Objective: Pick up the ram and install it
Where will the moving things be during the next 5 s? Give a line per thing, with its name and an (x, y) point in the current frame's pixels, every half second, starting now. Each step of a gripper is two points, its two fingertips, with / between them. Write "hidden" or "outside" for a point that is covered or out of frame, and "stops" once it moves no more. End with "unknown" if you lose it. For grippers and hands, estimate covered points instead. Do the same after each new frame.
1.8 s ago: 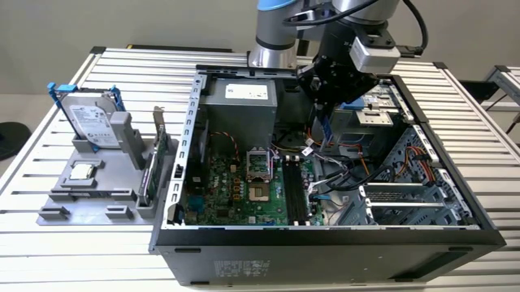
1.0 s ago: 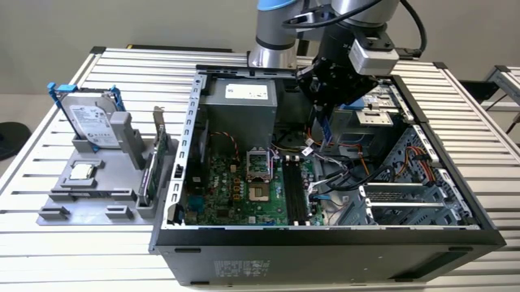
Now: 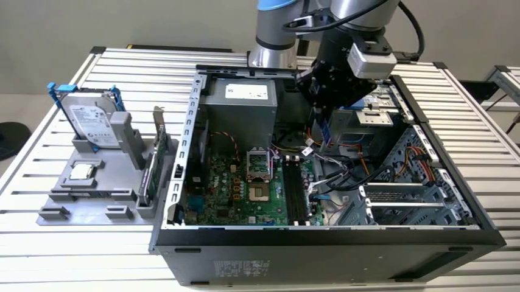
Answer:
blue RAM stick: (324, 132) (324, 133) (323, 134) (323, 135) (323, 136) (323, 137) (323, 139) (324, 142) (325, 146) (326, 150) (325, 153)
gripper: (321, 121)/(321, 121) (321, 122)/(321, 122) (320, 123)/(320, 123) (320, 123)/(320, 123) (320, 125)/(320, 125) (319, 125)/(319, 125) (320, 128)/(320, 128) (321, 132)/(321, 132) (322, 136)/(322, 136) (322, 140)/(322, 140) (322, 143)/(322, 143)

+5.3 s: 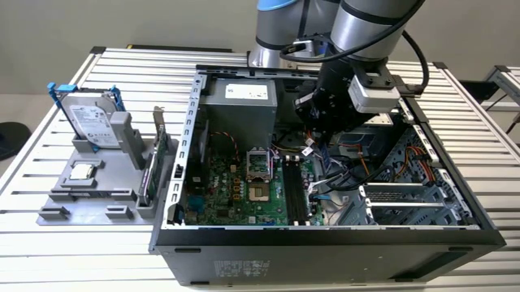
blue RAM stick: (324, 155) (323, 157) (323, 159) (323, 160) (323, 163) (323, 165) (323, 167) (322, 168) (322, 170) (321, 172) (319, 175)
gripper: (320, 145)/(320, 145) (319, 147)/(319, 147) (319, 147)/(319, 147) (319, 148)/(319, 148) (320, 151)/(320, 151) (319, 154)/(319, 154) (318, 156)/(318, 156) (318, 157)/(318, 157) (318, 158)/(318, 158) (317, 160)/(317, 160) (316, 164)/(316, 164)

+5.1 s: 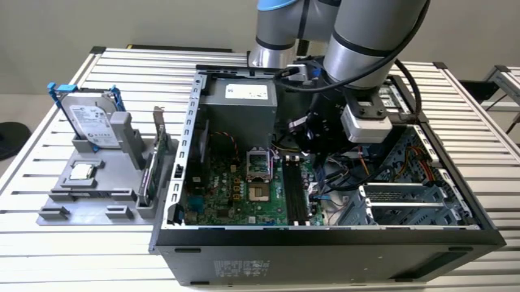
blue RAM stick: (319, 176) (317, 178) (316, 179) (314, 181) (313, 183) (312, 184) (312, 185) (311, 186) (310, 187) stops
gripper: (316, 164)/(316, 164) (315, 167)/(315, 167) (313, 169)/(313, 169) (312, 171)/(312, 171) (311, 173)/(311, 173) (311, 174)/(311, 174) (310, 174)/(310, 174) (309, 175)/(309, 175) (308, 178)/(308, 178) (307, 181)/(307, 181) (307, 183)/(307, 183)

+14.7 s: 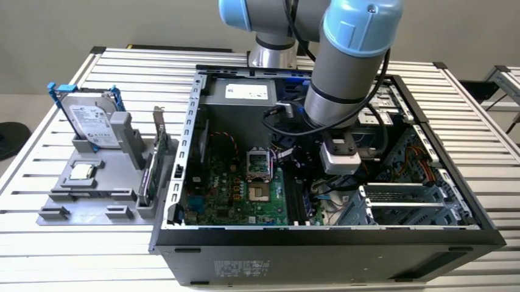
gripper: (304, 188)/(304, 188) (303, 189)/(303, 189) (303, 189)/(303, 189) (303, 189)/(303, 189) (282, 185)/(326, 184) (283, 181)/(328, 181) (285, 175)/(331, 175) (307, 179)/(307, 179) stops

